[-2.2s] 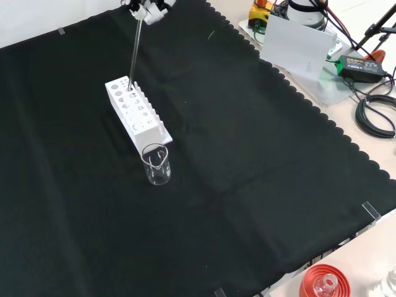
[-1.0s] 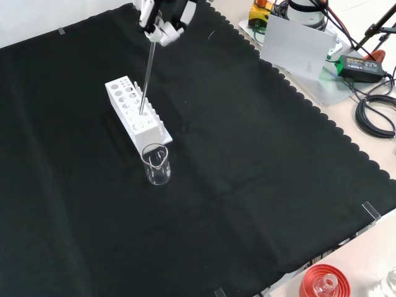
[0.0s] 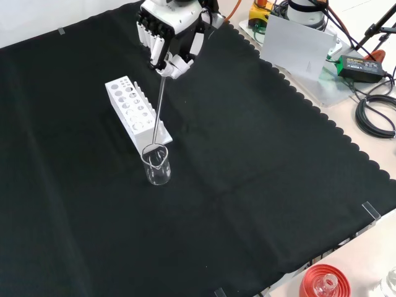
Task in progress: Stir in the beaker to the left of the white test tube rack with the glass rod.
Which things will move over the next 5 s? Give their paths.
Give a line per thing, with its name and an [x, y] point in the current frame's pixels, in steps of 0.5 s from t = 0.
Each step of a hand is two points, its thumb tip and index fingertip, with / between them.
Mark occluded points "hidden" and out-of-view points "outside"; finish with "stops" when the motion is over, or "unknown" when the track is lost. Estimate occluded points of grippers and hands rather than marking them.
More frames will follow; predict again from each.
glass rod: [161, 99] [161, 101] [162, 107] [164, 113] [162, 121] [155, 135] [146, 134] [150, 125] [159, 127] [151, 129] [146, 130]
five-fingered robot hand: [162, 72]/[158, 66] [161, 75]/[157, 70] [163, 84]/[158, 79] [164, 90]/[159, 86] [162, 100]/[157, 97] [154, 118]/[148, 116] [143, 119]/[136, 117] [150, 108]/[144, 106] [159, 110]/[153, 108] [150, 113]/[144, 111] [143, 114]/[137, 112]

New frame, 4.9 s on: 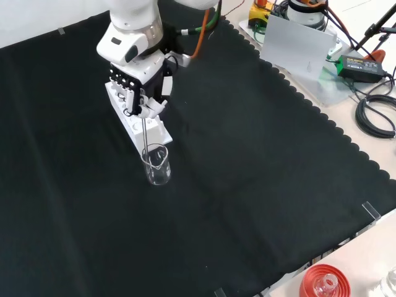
glass rod: [145, 131] [147, 126] [164, 123] [155, 128] [146, 133] [147, 132] [153, 128] [159, 126] [156, 132] [150, 132] [149, 130]
five-fingered robot hand: [142, 115]/[136, 113] [146, 108]/[140, 106] [164, 106]/[159, 104] [153, 112]/[147, 110] [142, 118]/[136, 116] [143, 117]/[136, 115] [152, 112]/[145, 110] [158, 110]/[152, 108] [155, 115]/[149, 114] [148, 116]/[141, 115] [148, 113]/[141, 112]

